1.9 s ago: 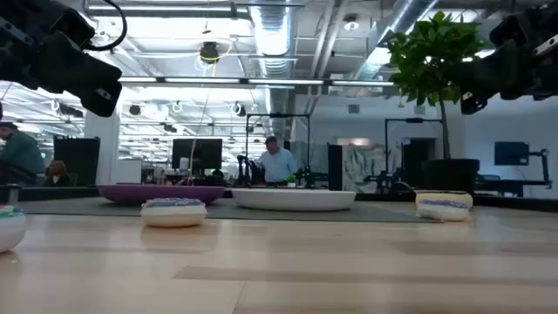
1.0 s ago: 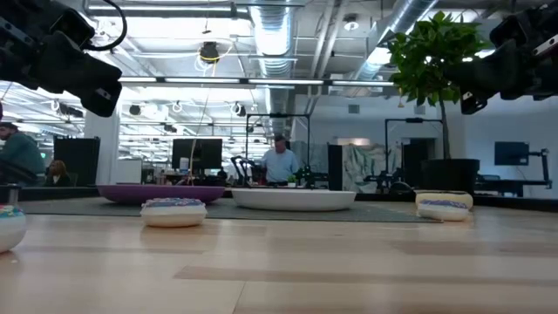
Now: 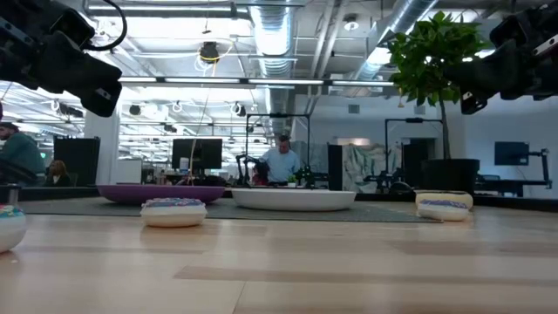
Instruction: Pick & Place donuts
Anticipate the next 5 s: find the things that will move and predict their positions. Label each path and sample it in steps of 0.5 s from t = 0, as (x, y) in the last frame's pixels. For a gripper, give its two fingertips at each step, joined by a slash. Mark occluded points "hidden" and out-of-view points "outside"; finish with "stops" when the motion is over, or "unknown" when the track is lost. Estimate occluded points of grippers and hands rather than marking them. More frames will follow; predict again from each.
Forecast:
robot's left gripper: (117, 76)/(117, 76) (117, 76)/(117, 76) (117, 74)/(117, 74) (143, 88)/(143, 88) (155, 67)/(155, 67) (144, 60)/(144, 60) (72, 28)/(72, 28) (1, 37)/(7, 25) outside outside outside

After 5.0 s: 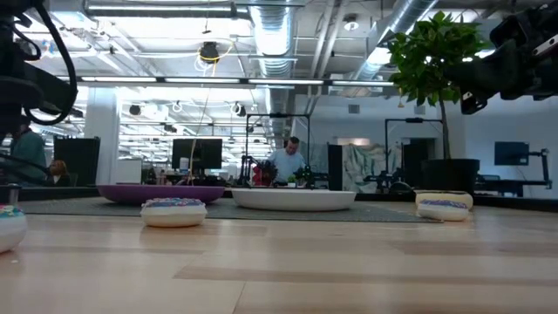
small white donut: hidden hidden hidden hidden hidden hidden hidden hidden (91, 151) (110, 166) (128, 181)
robot's left gripper: outside outside outside outside outside outside outside (18, 162)/(26, 163) (105, 160)/(113, 160) (144, 167)/(151, 167) (136, 199)/(143, 200)

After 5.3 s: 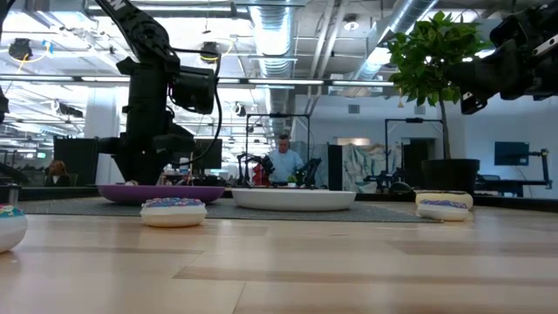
robot's left gripper: (135, 200)/(143, 200) (134, 198)/(147, 200) (132, 198)/(148, 200) (132, 198)/(149, 200) (136, 180)/(153, 180) (146, 136)/(160, 129) (157, 86)/(167, 68) (178, 47)/(181, 19) (186, 42)/(188, 16) (190, 47)/(186, 23) (182, 55)/(175, 37)
robot's right gripper: (443, 77)/(443, 77) (443, 77)/(443, 77) (443, 77)/(443, 77) (443, 77)/(443, 77) (443, 77)/(443, 77) (443, 77)/(443, 77) (443, 77)/(443, 77) (443, 77)/(443, 77) (442, 67)/(442, 67) (411, 39)/(411, 39) (408, 116)/(408, 116)

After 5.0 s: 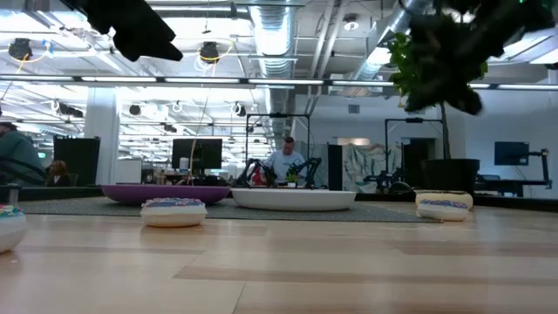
large yellow donut with dark icing: (444, 201) (444, 201) (444, 201) (444, 201) (444, 201) (444, 201) (444, 201) (444, 201) (442, 200) (436, 196) (377, 157)
robot's right gripper: (408, 116)/(408, 116) (452, 154)/(452, 154) (469, 178)/(482, 182) (455, 178)/(484, 189) (439, 171)/(465, 179) (445, 180)/(471, 186) (449, 188)/(472, 193) (451, 194)/(475, 197) (451, 214)/(469, 214) (440, 202)/(444, 202) (386, 155)/(389, 156)

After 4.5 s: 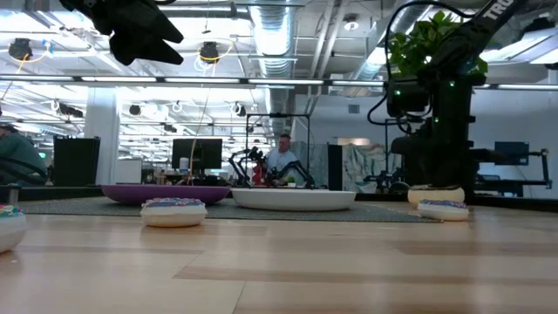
large yellow donut with dark icing: (436, 196) (377, 157) (325, 132) (295, 157) (265, 183) (263, 181) (265, 187) (266, 192) stops
robot's left gripper: (183, 58)/(181, 39) (183, 58)/(181, 38) (176, 49)/(172, 31) (154, 26)/(144, 4) (148, 33)/(137, 13) (147, 35)/(135, 14) (147, 35)/(135, 14) (147, 35)/(135, 14) (144, 34)/(129, 11) (142, 32)/(125, 7) (163, 48)/(157, 20)
robot's right gripper: (440, 202)/(444, 202) (386, 155)/(389, 156) (322, 138)/(324, 139) (291, 167)/(294, 168) (271, 192)/(276, 193) (268, 190)/(279, 193) (268, 190)/(288, 194) (273, 186)/(294, 191) (277, 134)/(293, 141) (331, 90)/(332, 92) (411, 65)/(411, 65)

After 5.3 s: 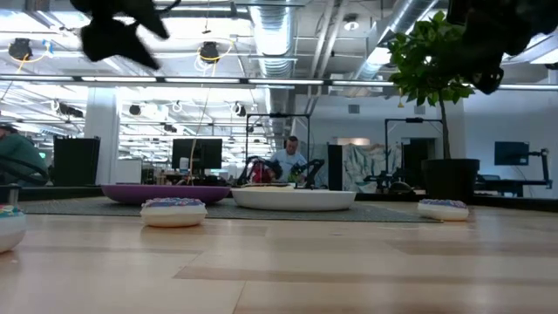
robot's left gripper: (158, 68)/(166, 39) (5, 99)/(35, 78) outside outside outside outside outside outside outside outside outside
robot's right gripper: (434, 77)/(434, 77) (443, 83)/(443, 83) (444, 78)/(444, 78) (440, 72)/(440, 72) (437, 66)/(437, 66) (434, 61)/(434, 61) stops

